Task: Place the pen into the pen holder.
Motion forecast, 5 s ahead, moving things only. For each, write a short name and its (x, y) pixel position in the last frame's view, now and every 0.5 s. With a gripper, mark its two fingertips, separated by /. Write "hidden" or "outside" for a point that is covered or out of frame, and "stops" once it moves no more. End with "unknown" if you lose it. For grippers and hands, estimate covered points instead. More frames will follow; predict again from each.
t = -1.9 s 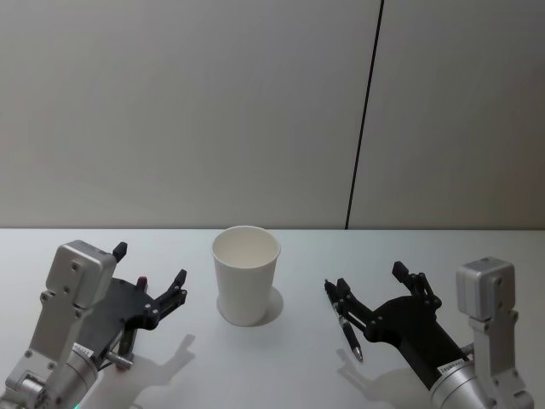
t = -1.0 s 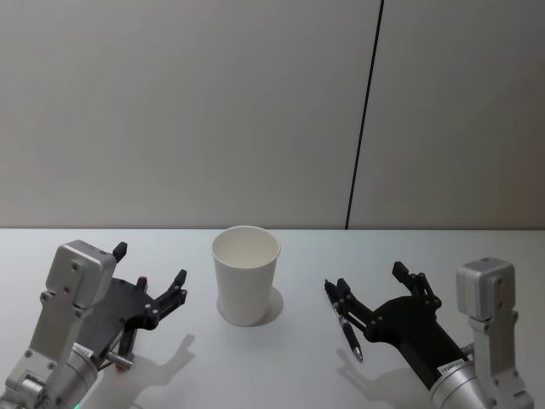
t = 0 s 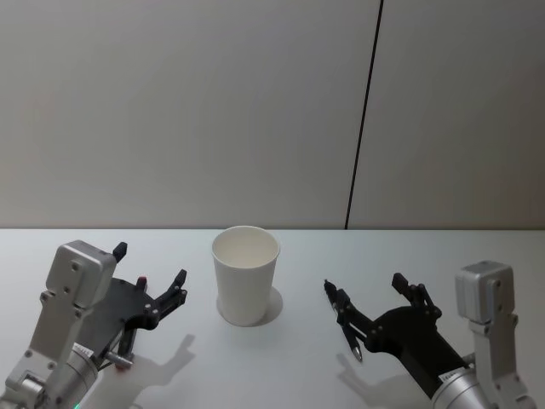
robot's right gripper: (342, 292)/(397, 275) (346, 298)/(401, 285) (341, 292)/(397, 279) (335, 288)/(391, 279) (329, 291)/(384, 285) (324, 299)/(378, 294) (318, 307)/(372, 302) (318, 313)/(371, 308) (318, 316)/(371, 312) (322, 317)/(367, 313) (324, 317)/(363, 313)

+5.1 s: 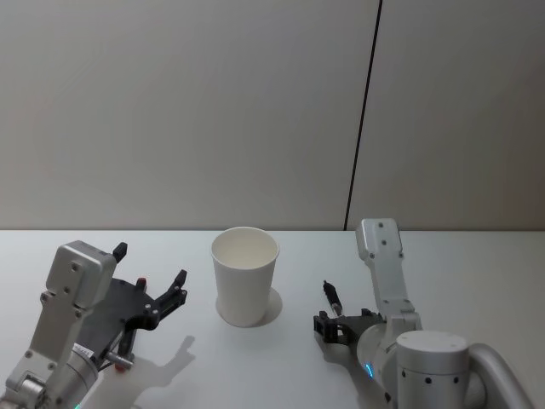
black click pen: (343, 320) (343, 320) (343, 320) (343, 320) (343, 320) (343, 320) (342, 313) (339, 295) (338, 247) (334, 195) (318, 171)
robot's right gripper: (324, 316)/(363, 313) (325, 316)/(359, 313) (328, 315)/(356, 313) (330, 315)/(353, 313) (333, 315)/(351, 313) (339, 315)/(348, 314) (339, 315)/(348, 314) (336, 289)/(344, 288) (336, 245)/(344, 245) (335, 196)/(344, 195) (317, 150)/(326, 149)

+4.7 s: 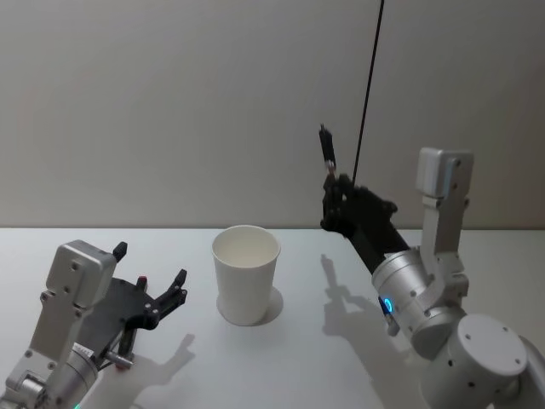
black click pen: (332, 174) (308, 169) (283, 163) (261, 162) (247, 175) (237, 185) (237, 212) (238, 257) (241, 257) stops
robot's right gripper: (332, 174)/(341, 174) (303, 144)/(312, 143) (279, 155)/(288, 154) (262, 168)/(270, 167) (248, 180)/(256, 178) (237, 190)/(245, 188) (236, 194)/(245, 191) (224, 197)/(255, 188) (221, 193)/(271, 181) (263, 167)/(313, 164) (284, 171)/(333, 171)

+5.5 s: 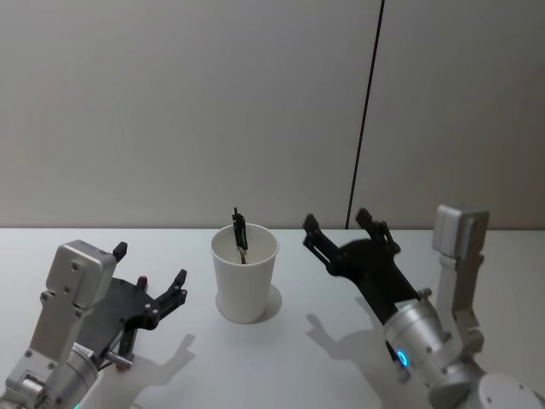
robot's left gripper: (122, 244)/(179, 271) (122, 244)/(179, 271) (122, 244)/(179, 271) (123, 245)/(180, 271) (119, 263)/(177, 285) (110, 280)/(167, 300) (106, 294)/(161, 312) (106, 312)/(160, 327) (108, 319)/(160, 333) (107, 328)/(160, 342) (107, 332)/(159, 346)
robot's right gripper: (312, 218)/(364, 211) (335, 264)/(389, 249) (342, 280)/(397, 263) stops

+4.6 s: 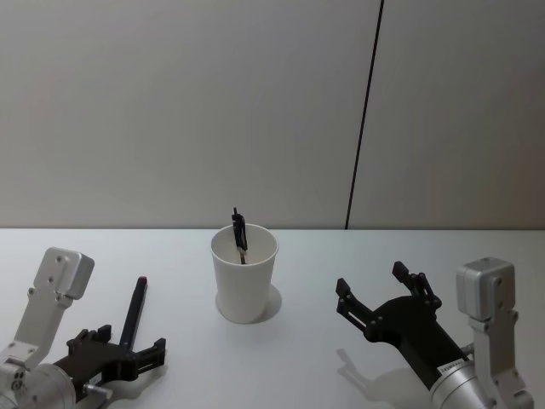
black marker with red ends: (132, 323) (132, 323) (132, 323) (132, 323) (132, 323) (132, 323) (133, 324) (138, 323) (140, 317) (138, 310) (133, 288)
robot's left gripper: (107, 329)/(159, 343) (107, 332)/(158, 346) (111, 334)/(151, 345) (113, 335)/(149, 345) (116, 337)/(146, 345) (119, 338)/(144, 345) (120, 338)/(140, 344) (120, 338)/(135, 342) (121, 337)/(132, 340) (120, 335)/(131, 338) (111, 305)/(123, 308)

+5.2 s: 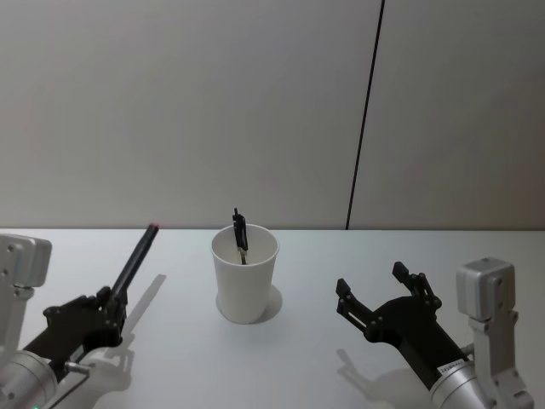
black marker with red ends: (129, 271) (128, 221) (146, 180) (188, 176) (232, 181) (282, 221) (297, 243) stops
robot's left gripper: (107, 290)/(119, 293) (104, 246)/(116, 249) (125, 205)/(137, 209) (161, 188)/(171, 193) (210, 200)/(219, 206) (263, 240)/(269, 248) (273, 258)/(280, 266) stops
robot's right gripper: (342, 280)/(398, 263) (342, 280)/(398, 263) (342, 280)/(398, 263) (342, 280)/(398, 263) (342, 280)/(398, 263) (342, 280)/(398, 263) (342, 280)/(398, 263) (342, 280)/(398, 263) (338, 279)/(391, 258) (346, 271)/(391, 254) (356, 254)/(388, 252)

